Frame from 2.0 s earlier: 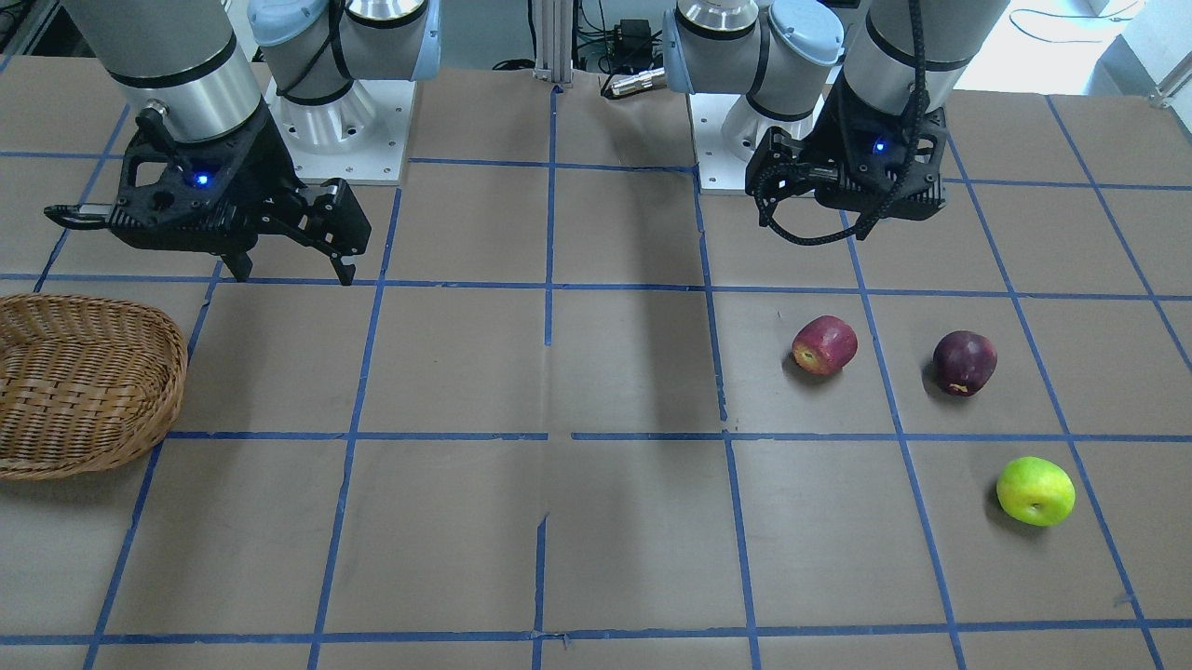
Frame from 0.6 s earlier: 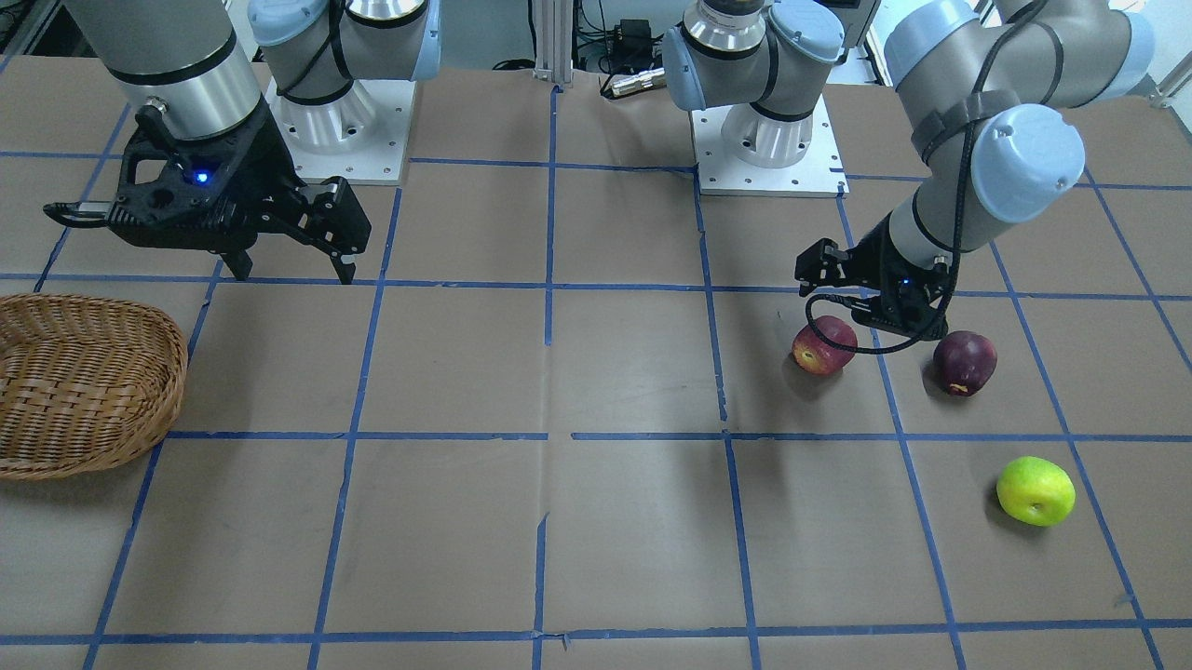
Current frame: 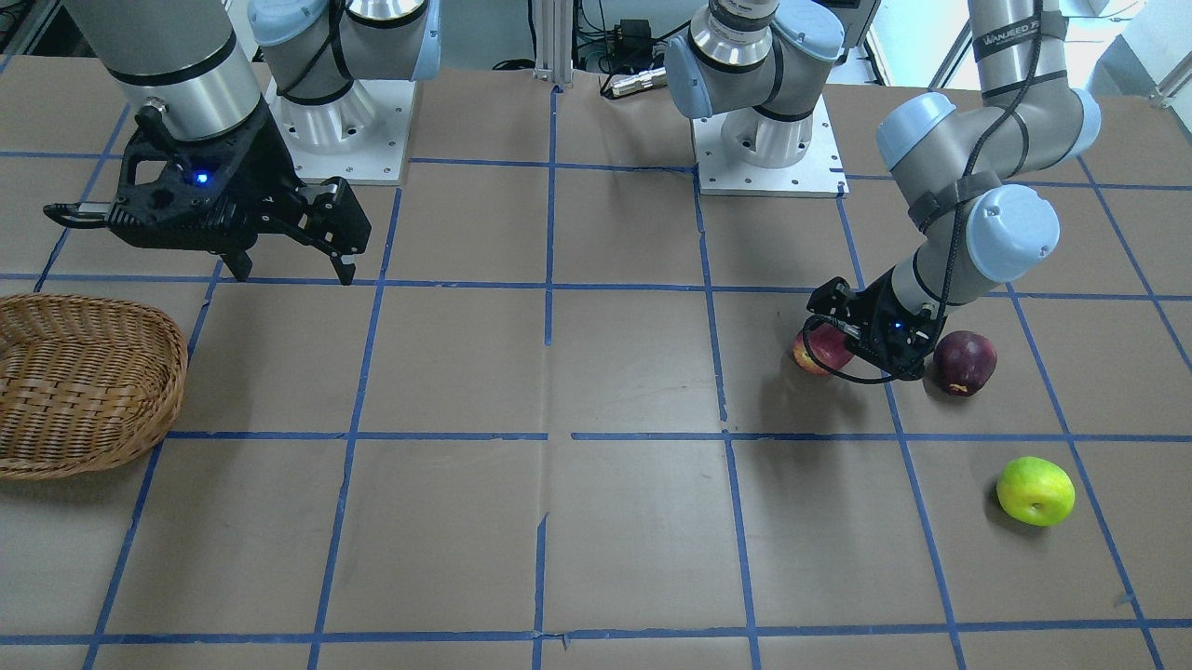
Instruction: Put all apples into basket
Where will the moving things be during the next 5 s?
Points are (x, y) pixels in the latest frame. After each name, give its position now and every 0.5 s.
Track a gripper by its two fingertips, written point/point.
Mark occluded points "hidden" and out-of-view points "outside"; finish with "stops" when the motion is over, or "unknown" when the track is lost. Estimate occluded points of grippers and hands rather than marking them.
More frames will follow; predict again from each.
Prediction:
red apple: (823, 344) (819, 347) (816, 350) (729, 366) (642, 382) (565, 402) (540, 441) (534, 435) (527, 428) (544, 432) (544, 434)
robot's left gripper: (867, 358)/(811, 327) (843, 374)/(794, 337) (838, 370)/(794, 337) (824, 368)/(777, 342) (690, 380)/(636, 369) (585, 410)/(528, 407) (591, 434)/(524, 431) (711, 424)/(642, 416) (929, 370)/(861, 357) (1000, 344)/(940, 329) (1000, 346)/(941, 332)
robot's right gripper: (347, 278)/(253, 274) (347, 278)/(253, 274) (347, 278)/(253, 274) (347, 278)/(253, 274) (348, 278)/(254, 274) (349, 278)/(254, 274) (349, 278)/(254, 274) (349, 277)/(254, 274) (350, 276)/(256, 273) (352, 277)/(258, 273) (439, 328)/(354, 319)

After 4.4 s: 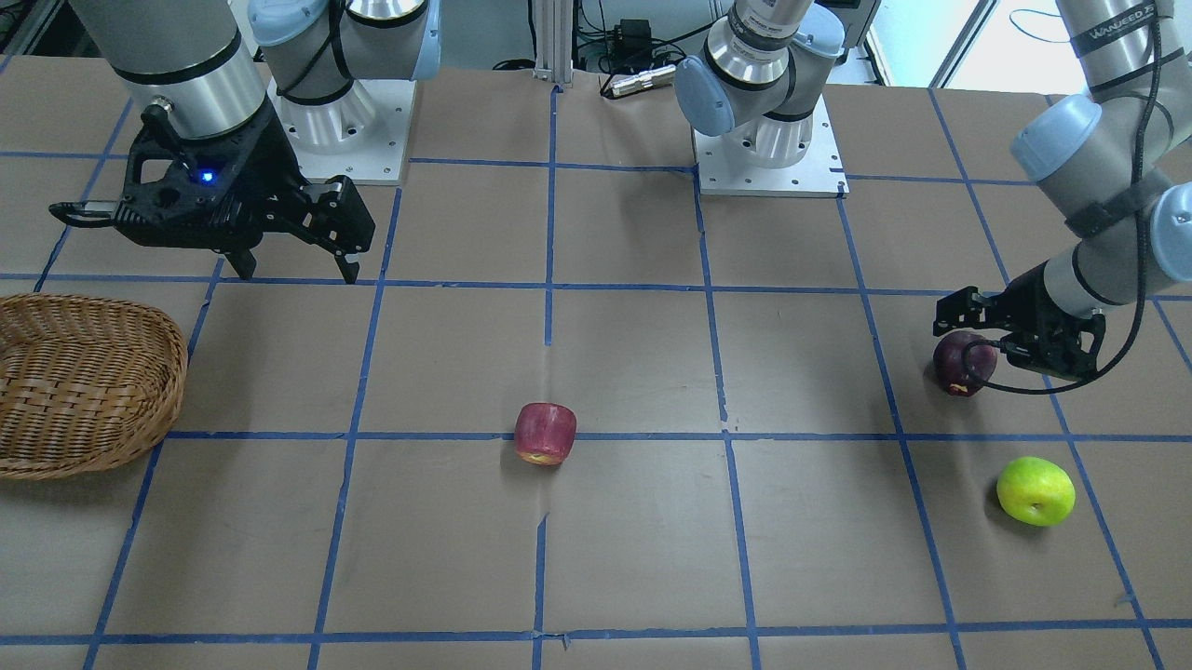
red apple: (544, 432) (544, 433) (544, 435) (524, 439) (496, 443) (468, 448) (261, 418) (89, 387) (0, 359) (1, 372) (2, 381)
dark purple apple: (963, 361) (963, 361) (963, 361) (927, 365) (877, 370) (827, 375) (676, 395) (571, 420) (548, 450) stops
robot's left gripper: (995, 347)/(934, 332) (1001, 344)/(942, 330) (991, 359)/(935, 346) (986, 366)/(936, 354) (961, 360)/(910, 344) (862, 368)/(810, 353) (690, 389)/(635, 383) (588, 405)/(532, 401) (582, 429)/(518, 424) (665, 426)/(596, 419) (881, 435)/(811, 419)
robot's right gripper: (352, 276)/(257, 273) (417, 312)/(330, 304) (553, 412)/(479, 403) (579, 435)/(511, 426) (572, 438)/(511, 431) (520, 445)/(459, 440) (295, 429)/(230, 418) (110, 384)/(42, 380) (6, 370)/outside outside outside

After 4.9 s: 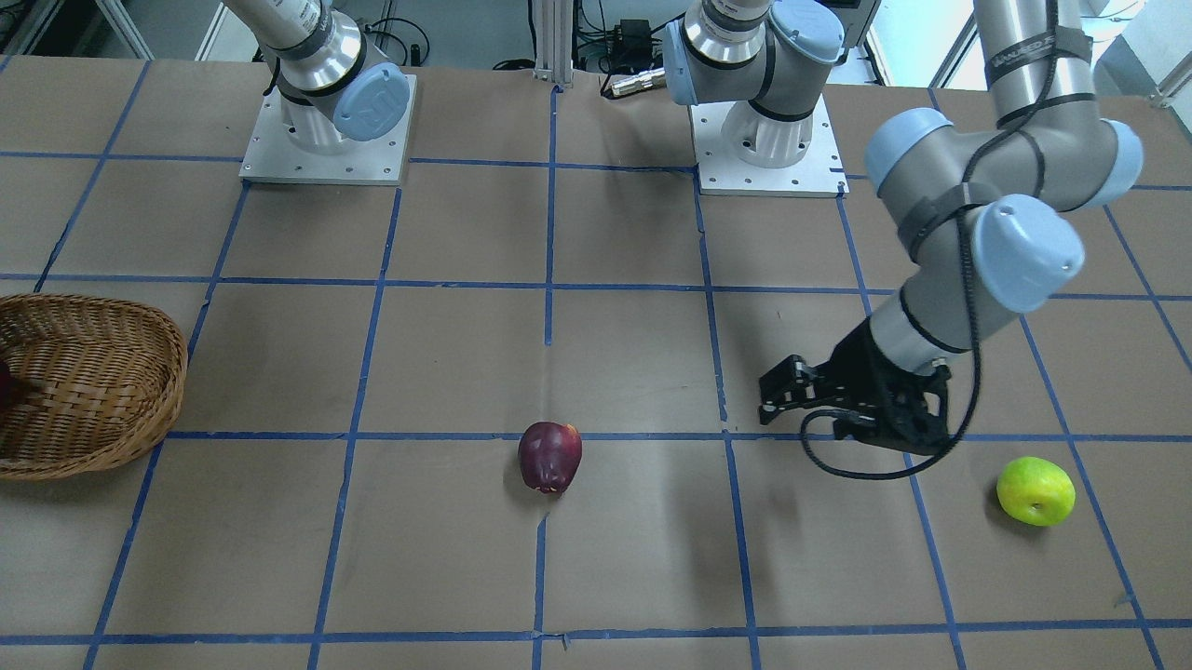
dark purple apple: (548, 456) (546, 456) (545, 456) (544, 456) (544, 458) (544, 459) (527, 462) (498, 467) (469, 471) (252, 441) (86, 399)
green apple: (1036, 491) (1036, 491) (1036, 491) (1035, 491) (1030, 490) (1025, 490) (1011, 485) (994, 476) (978, 467) (730, 461) (570, 444)
robot's left gripper: (822, 432)/(755, 419) (1016, 441)/(940, 423) (1096, 465)/(1020, 445) (1090, 485)/(1021, 466) (1069, 495)/(1004, 476) (1060, 491)/(998, 470) (1045, 494)/(986, 474) (1045, 494)/(989, 475) (995, 470)/(938, 453) (778, 462)/(714, 447) (576, 437)/(510, 431)
robot's right gripper: outside (13, 353)/outside (123, 372)/(42, 387) (323, 396)/(242, 394) (495, 431)/(420, 420) (565, 443)/(495, 432) (572, 459)/(505, 448) (569, 463)/(509, 455) (498, 468)/(435, 459) (294, 451)/(222, 452) (102, 391)/(28, 403)

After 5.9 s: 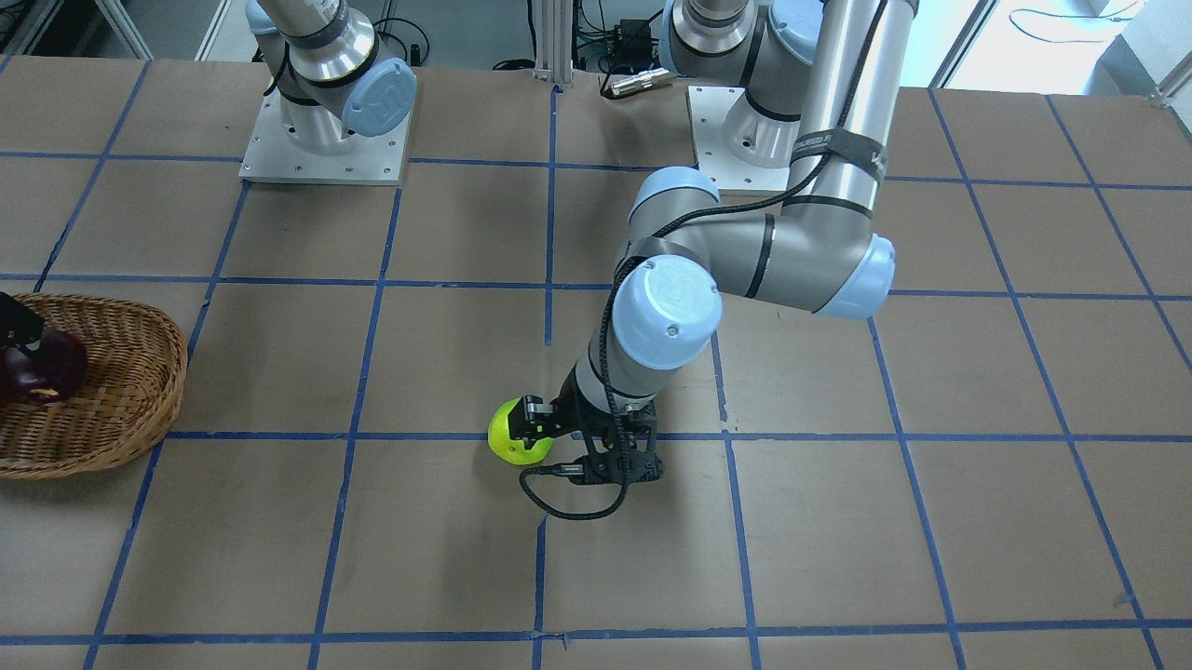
dark purple apple: (48, 365) (54, 352) (60, 339) (60, 339) (60, 339) (60, 339) (60, 339) hidden hidden hidden hidden
green apple: (518, 432) (518, 432) (518, 432) (518, 432) (518, 432) (515, 435) (511, 438) (388, 418) (216, 389) (112, 381) (101, 402)
robot's left gripper: (602, 439)/(531, 441) (772, 388)/(691, 384) (909, 236)/(815, 224) (892, 198)/(804, 201) stops
robot's right gripper: (42, 360)/outside (90, 349)/(8, 368) (272, 374)/(190, 387) (471, 414)/(395, 411) (536, 419)/(465, 407) (552, 430)/(485, 416) (544, 444)/(482, 431) (475, 444)/(410, 431) (275, 403)/(205, 401) (127, 357)/(57, 367) (109, 349)/(30, 360)

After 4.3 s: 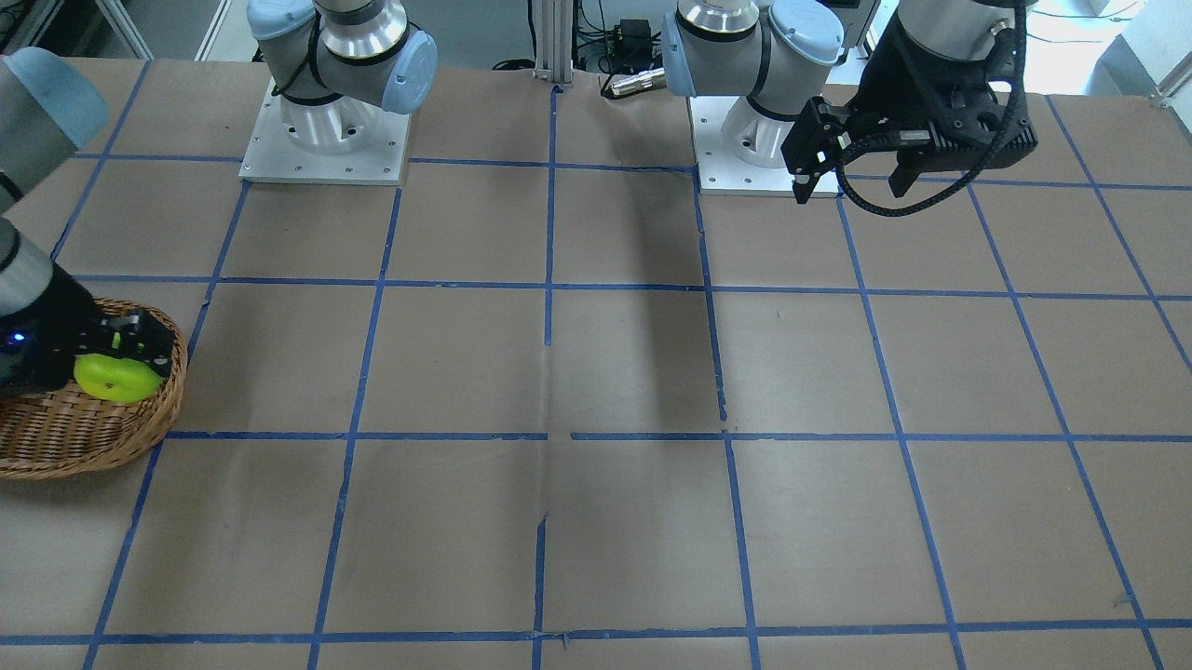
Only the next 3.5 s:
green apple: (117, 372) (106, 393) (95, 415) stops
robot's right gripper: (171, 372)/(99, 378) (116, 354)/(40, 365) (95, 329)/(14, 340) (75, 255)/outside (260, 221)/(161, 217) (377, 219)/(280, 207) (386, 221)/(289, 213) (371, 226)/(272, 224)

